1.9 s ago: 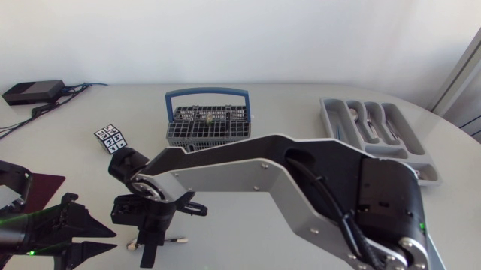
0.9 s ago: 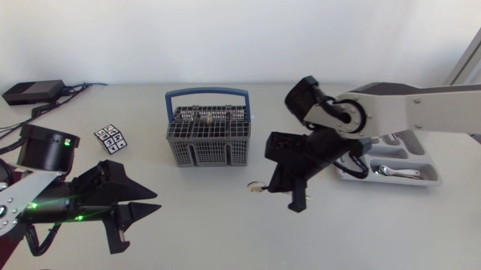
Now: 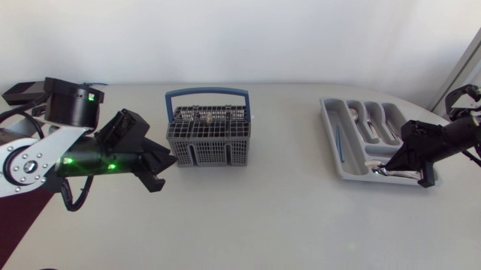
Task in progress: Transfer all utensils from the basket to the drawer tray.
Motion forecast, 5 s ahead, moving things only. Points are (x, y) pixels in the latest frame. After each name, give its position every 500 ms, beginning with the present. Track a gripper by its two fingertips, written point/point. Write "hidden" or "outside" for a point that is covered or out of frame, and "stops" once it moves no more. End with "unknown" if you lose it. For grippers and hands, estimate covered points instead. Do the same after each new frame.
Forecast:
robot's left gripper: (171, 151)/(178, 159) (175, 139)/(183, 146) (167, 129)/(176, 135) (169, 126)/(177, 132) (171, 122)/(179, 127) (171, 123)/(179, 127) (172, 120)/(180, 124) (178, 121)/(185, 125) stops
robot's right gripper: (384, 171)/(384, 171) (392, 176)/(392, 167) (327, 146)/(334, 123) (223, 136)/(242, 121) (194, 118)/(218, 109) (200, 128)/(222, 122) (199, 124)/(220, 120) (197, 119)/(216, 116) (200, 126)/(218, 123) (202, 122)/(214, 119) (204, 121)/(209, 121)

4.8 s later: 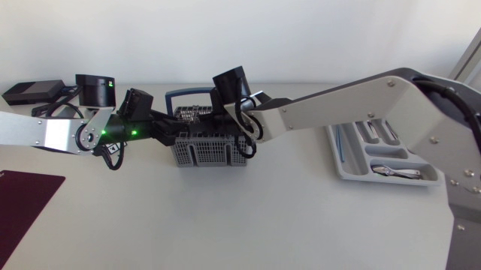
small metal spoon: hidden hidden hidden hidden hidden (217, 111) (255, 113) (294, 115) (361, 136) (396, 157) (396, 167)
robot's left gripper: (180, 119)/(187, 123) (181, 119)/(188, 123) (181, 120)/(188, 124) (183, 121)/(190, 126) (186, 123)/(192, 128) (186, 125)/(192, 130) (187, 128)/(196, 135) (180, 125)/(190, 133) (174, 128)/(183, 138) (170, 134)/(179, 144) (160, 138)/(170, 148)
robot's right gripper: (203, 123)/(211, 122) (202, 118)/(204, 118) (201, 118)/(201, 118) (205, 115)/(205, 115) (205, 112)/(206, 112) (199, 104)/(199, 104) (199, 81)/(199, 81) (263, 91)/(263, 91) (358, 132)/(358, 132) (395, 157)/(396, 157) (378, 164)/(400, 154)

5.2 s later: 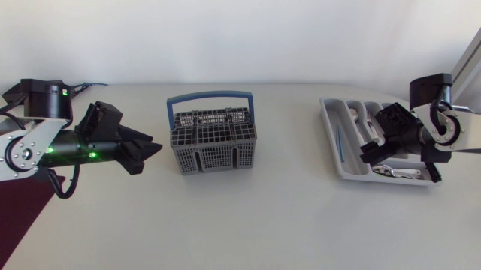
gray cutlery basket with blue handle: (213, 137) (213, 137) (212, 136) (213, 135) (224, 136) (225, 136) (222, 136) (220, 136) stops
robot's left gripper: (153, 138)/(163, 147) (150, 144)/(160, 152) (163, 137)/(172, 144) (166, 134)/(175, 141) (179, 136)/(188, 143) (177, 134)/(186, 141) (173, 128)/(182, 135) (169, 127)/(178, 134) (163, 126)/(172, 133) (139, 117)/(150, 124) (119, 116)/(133, 125)
robot's right gripper: (366, 153)/(393, 140) (292, 140)/(316, 124) (264, 134)/(272, 129) (254, 139)/(259, 135) (252, 140)/(257, 137) (281, 131)/(286, 128) (268, 142)/(272, 139) (263, 142)/(268, 139) (275, 141)/(281, 137) (291, 136)/(317, 121) (328, 127)/(363, 109)

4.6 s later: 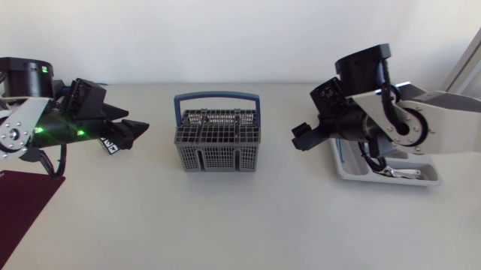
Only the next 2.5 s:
robot's left gripper: (134, 115)/(146, 123) (112, 115)/(127, 124) (75, 105)/(115, 122) (57, 115)/(103, 129) (56, 148)/(101, 155) (58, 164)/(101, 166)
robot's right gripper: (297, 133)/(325, 117) (334, 131)/(370, 112) (367, 136)/(411, 118) (384, 140)/(433, 127) (383, 157)/(430, 152) (378, 168)/(421, 167)

